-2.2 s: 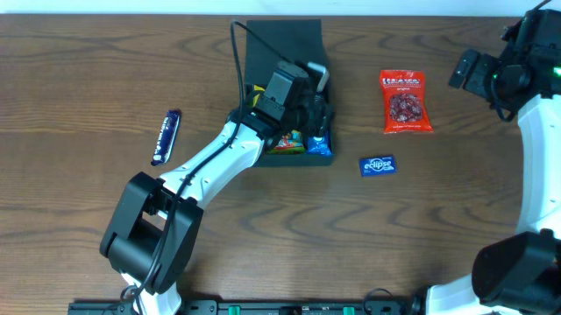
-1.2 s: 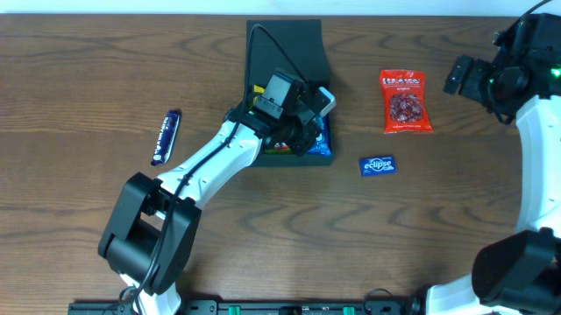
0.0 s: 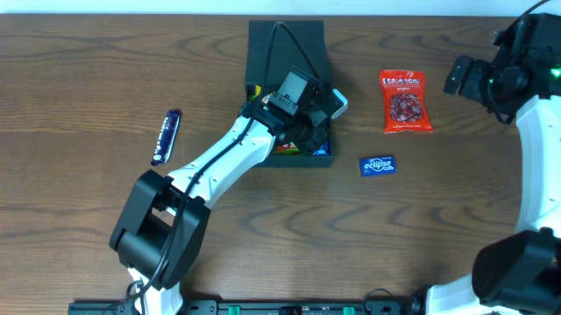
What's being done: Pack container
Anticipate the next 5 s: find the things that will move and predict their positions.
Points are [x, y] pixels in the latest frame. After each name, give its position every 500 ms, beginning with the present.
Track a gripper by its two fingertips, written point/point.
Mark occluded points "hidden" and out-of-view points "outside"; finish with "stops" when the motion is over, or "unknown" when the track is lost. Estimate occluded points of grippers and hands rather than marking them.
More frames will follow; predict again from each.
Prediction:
red Hacks candy bag: [405, 101] [405, 101] [405, 101] [405, 101] [405, 101] [405, 101] [405, 101] [405, 101] [406, 100] [402, 91] [356, 80]
left gripper: [302, 151]/[310, 153] [288, 139]/[296, 141] [273, 126]/[283, 130] [265, 118]/[275, 123] [266, 119]/[275, 123] [267, 119]/[276, 123] [262, 121]/[270, 124] [258, 100]/[270, 103] [253, 80]/[269, 84] [239, 75]/[254, 78] [193, 51]/[203, 61]
right gripper: [458, 58]/[444, 91] [451, 61]/[439, 93] [444, 64]/[433, 96] [439, 66]/[430, 97] [439, 66]/[430, 97] [439, 66]/[430, 97] [439, 66]/[430, 97] [421, 71]/[414, 101] [403, 77]/[400, 104] [402, 80]/[400, 99] [361, 72]/[364, 89]

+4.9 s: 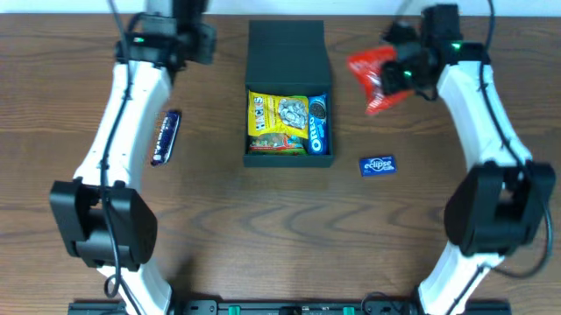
red Hacks candy bag: [380, 79] [288, 88] [284, 100] [289, 104] [291, 108] [290, 111] [290, 113] [290, 114] [283, 116] [285, 117] [284, 112]
left gripper: [198, 60]/[212, 61] [179, 28]/[179, 60] stops
right gripper: [383, 70]/[385, 88] [300, 82]/[307, 97] [292, 92]/[299, 107] [292, 97]/[300, 110] [294, 99]/[303, 112] [295, 101]/[307, 114] [295, 101]/[308, 115] [295, 100]/[309, 116] [280, 103]/[296, 116] [280, 98]/[297, 113] [286, 105]/[301, 120]

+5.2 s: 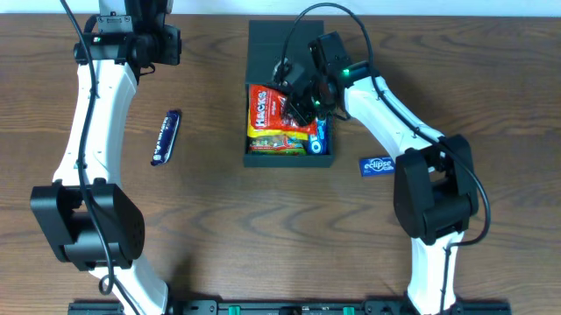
dark blue chocolate bar: [166, 137] [166, 137] [166, 137] [166, 137] [166, 137] [166, 138] [211, 131] [263, 124] [282, 120] [310, 91] [317, 107]
left gripper: [179, 31]/[179, 62] [172, 62]/[181, 81] [164, 93]/[184, 100] [159, 122]/[180, 127] [156, 139]/[176, 144] [158, 143]/[173, 146] [205, 131]/[213, 139] [259, 118]/[261, 132] [275, 116]/[279, 130] [297, 97]/[309, 105] [307, 105]/[320, 109]
right gripper: [288, 108]/[302, 123] [293, 101]/[309, 118] [299, 93]/[316, 112] [301, 92]/[319, 113] [302, 93]/[319, 113] [312, 86]/[328, 106] [362, 71]/[372, 93] [413, 57]/[419, 81] [417, 58]/[424, 83] [416, 61]/[423, 84] [415, 64]/[422, 87]

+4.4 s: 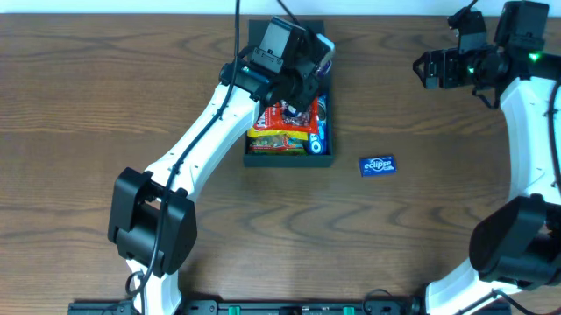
dark blue chocolate bar: [309, 88] [315, 103] [322, 119] [323, 121] [323, 121] [323, 121] [323, 121] [323, 121] [323, 121] [323, 121] hidden
blue Eclipse gum pack: [377, 165] [377, 165] [377, 165] [377, 165] [377, 165] [377, 165] [377, 165] [377, 165] [374, 162] [351, 106] [312, 108]
left gripper: [295, 95]/[307, 104] [305, 104]/[318, 109] [315, 112]/[329, 113] [296, 45]/[298, 75] [261, 25]/[261, 58] [232, 18]/[232, 52] [223, 15]/[223, 50] [218, 14]/[218, 49] [218, 14]/[218, 49] [210, 15]/[210, 50] [203, 17]/[203, 52]
right gripper: [416, 60]/[423, 84] [416, 63]/[423, 86] [415, 66]/[422, 89] [412, 87]/[414, 110] [395, 117]/[417, 147] [380, 113]/[408, 152] [368, 125]/[395, 165] [356, 143]/[382, 182] [363, 150]/[379, 176] [350, 94]/[350, 119] [317, 98]/[312, 120]

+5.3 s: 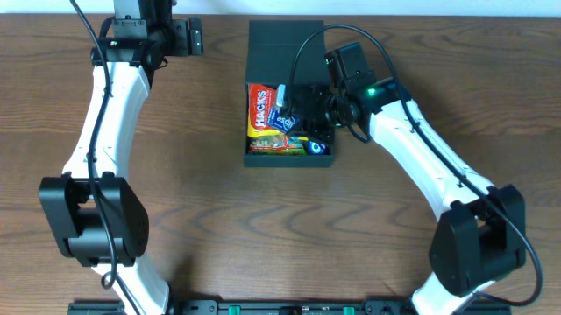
dark green box with hinged lid: [288, 94] [288, 94] [288, 94] [288, 94] [288, 94] [287, 93] [281, 92] [274, 96] stops
red Hacks candy bag: [283, 110] [283, 110] [283, 110] [283, 110] [283, 110] [282, 110] [277, 114] [269, 125] stops
dark blue chocolate bar: hidden hidden [323, 121] [323, 121] [323, 121] [322, 119] [318, 122] [309, 135] [308, 139] stops
blue Eclipse gum pack: [284, 123] [288, 135] [291, 147] [292, 150] [292, 150] [292, 149] [288, 153] [277, 165] [275, 169] stops
yellow Hacks candy bag: [278, 116] [278, 116] [278, 116] [278, 116] [278, 116] [277, 116] [272, 120] [264, 130] stops
left gripper: [200, 19]/[200, 54] [203, 26]/[203, 56] [205, 34]/[206, 57] [224, 44]/[222, 51] [239, 62]/[236, 67] [242, 64]/[239, 70] [238, 63]/[236, 69] [231, 62]/[229, 68] [228, 50]/[227, 57] [227, 35]/[226, 42] [226, 33]/[225, 40]
right gripper: [293, 114]/[288, 133] [325, 91]/[324, 109] [358, 68]/[360, 85] [347, 69]/[350, 76] [333, 71]/[336, 76] [329, 70]/[331, 80] [324, 63]/[325, 77] [321, 64]/[321, 79] [324, 51]/[323, 66] [327, 46]/[326, 63] [327, 46]/[326, 64]

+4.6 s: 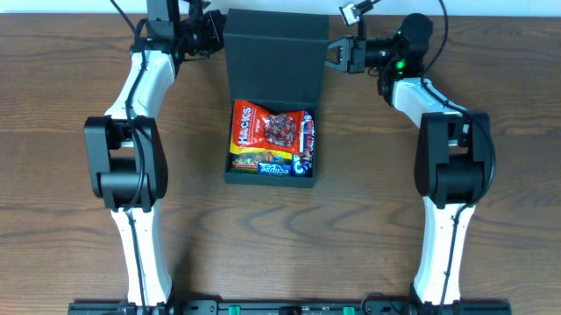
dark green box with hinged lid: [273, 97] [273, 98] [273, 100] [272, 128] [272, 144] [272, 144] [272, 144] [272, 144] [278, 141] [282, 138] [282, 138]
left gripper: [227, 31]/[226, 38] [226, 34]/[225, 40] [224, 39]/[224, 45] [226, 52]/[226, 56] [220, 71]/[219, 75] [217, 93]/[215, 99] [219, 115]/[218, 120] [222, 135]/[220, 141] [235, 128]/[233, 135] [233, 121]/[232, 133] [212, 115]/[214, 140]
right gripper: [327, 45]/[326, 63] [327, 46]/[327, 64] [327, 48]/[327, 65] [317, 50]/[317, 59] [314, 44]/[315, 47] [333, 48]/[335, 52] [360, 62]/[363, 66] [343, 111]/[346, 117] [327, 122]/[328, 131] [340, 114]/[340, 128] [382, 106]/[381, 134]

